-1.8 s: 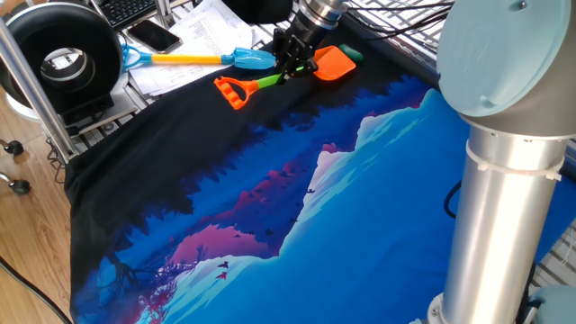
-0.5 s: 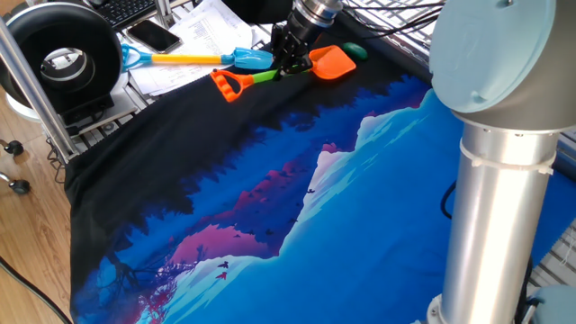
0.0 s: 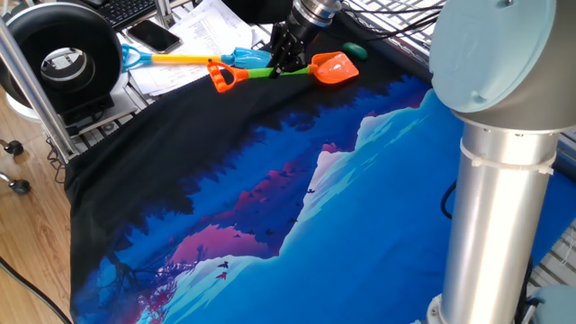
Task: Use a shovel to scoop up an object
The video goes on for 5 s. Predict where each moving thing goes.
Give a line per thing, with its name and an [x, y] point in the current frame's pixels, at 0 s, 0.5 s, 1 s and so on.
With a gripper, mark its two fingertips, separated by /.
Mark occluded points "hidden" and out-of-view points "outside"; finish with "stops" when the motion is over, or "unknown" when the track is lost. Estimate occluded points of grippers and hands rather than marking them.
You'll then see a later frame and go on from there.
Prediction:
orange shovel with green shaft: [286, 71] [286, 68] [283, 67] [289, 69] [295, 70] [296, 69] [294, 65] [294, 65] [298, 67] [301, 67] [304, 68]
gripper: [270, 75]/[270, 75] [269, 71]/[269, 71] [266, 71]/[266, 70] [273, 77]/[273, 76] [282, 77]/[281, 77] [284, 72]/[284, 72] [284, 68]/[283, 68] [286, 68]/[285, 68] [289, 70]/[288, 70] [294, 72]/[293, 72] [295, 72]/[295, 71]

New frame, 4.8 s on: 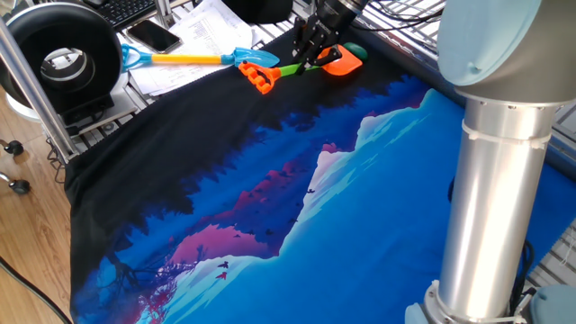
orange shovel with green shaft: [302, 67] [307, 69] [311, 71] [316, 73] [325, 74] [332, 73] [338, 74] [337, 74] [339, 71] [342, 69] [336, 73]
green toy cucumber: [355, 51] [356, 50] [357, 49] [360, 48] [366, 42] [369, 40] [371, 40] [371, 40] hidden hidden hidden
gripper: [294, 72]/[294, 72] [297, 72]/[297, 72] [301, 74]/[301, 74] [308, 78]/[307, 77] [317, 79]/[316, 79] [327, 79]/[326, 79] [331, 79]/[330, 79] [330, 77]/[329, 77] [331, 76]/[330, 75] [332, 74]/[331, 73] [349, 80]/[326, 57]

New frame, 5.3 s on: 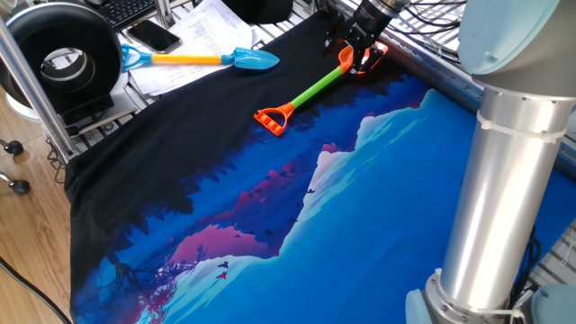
gripper: [345, 79]/[323, 55] [341, 78]/[330, 64] [341, 71]/[341, 70] [340, 69]/[339, 69] [332, 67]/[332, 67] [330, 69]/[330, 68] [332, 71]/[332, 71] [332, 74]/[332, 74] [334, 71]/[334, 71] stops

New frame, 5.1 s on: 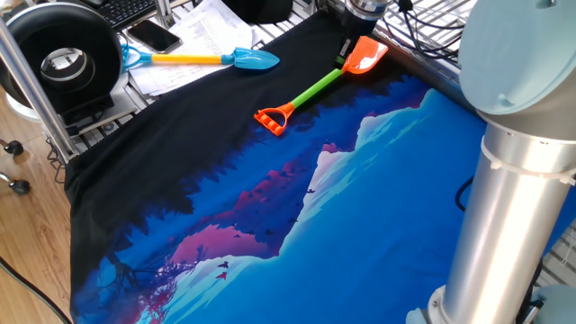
gripper: [336, 68]/[336, 68] [337, 69]/[338, 68] [334, 71]/[336, 67] [324, 72]/[328, 57] [321, 78]/[318, 55] [327, 79]/[315, 56] [325, 82]/[307, 61] [320, 90]/[300, 71] [316, 96]/[297, 80] [310, 101]/[298, 92] [307, 101]/[302, 97]

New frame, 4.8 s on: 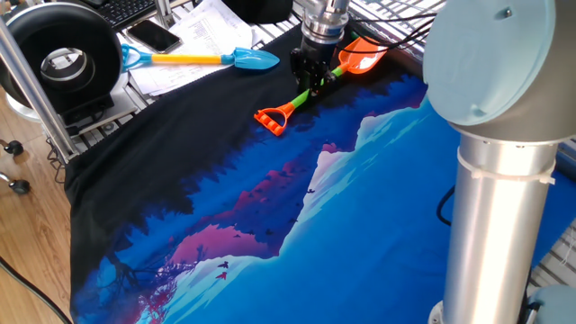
orange shovel with green shaft: [325, 81] [324, 77] [322, 74] [314, 69] [298, 58] [290, 53] [285, 54] [286, 56] [288, 57] [292, 59] [296, 60]
gripper: [308, 102]/[300, 94] [306, 100]/[302, 96] [305, 93]/[302, 90] [298, 86]/[294, 82] [284, 75]/[280, 72] [278, 65]/[274, 62] [272, 65]/[269, 61] [272, 66]/[268, 62] [275, 66]/[271, 62] [279, 66]/[275, 62] [284, 67]/[280, 64]

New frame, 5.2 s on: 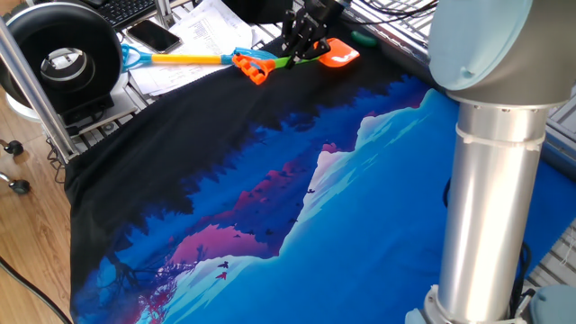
orange shovel with green shaft: [297, 60] [302, 62] [301, 62] [302, 60] [305, 59] [313, 59] [319, 57] [317, 55] stops
gripper: [286, 68]/[282, 64] [291, 70]/[288, 67] [290, 69]/[287, 65] [288, 67]/[285, 63] [292, 65]/[289, 62] [301, 66]/[298, 62] [306, 64]/[303, 61] [306, 62]/[302, 59] [306, 60]/[303, 57] stops

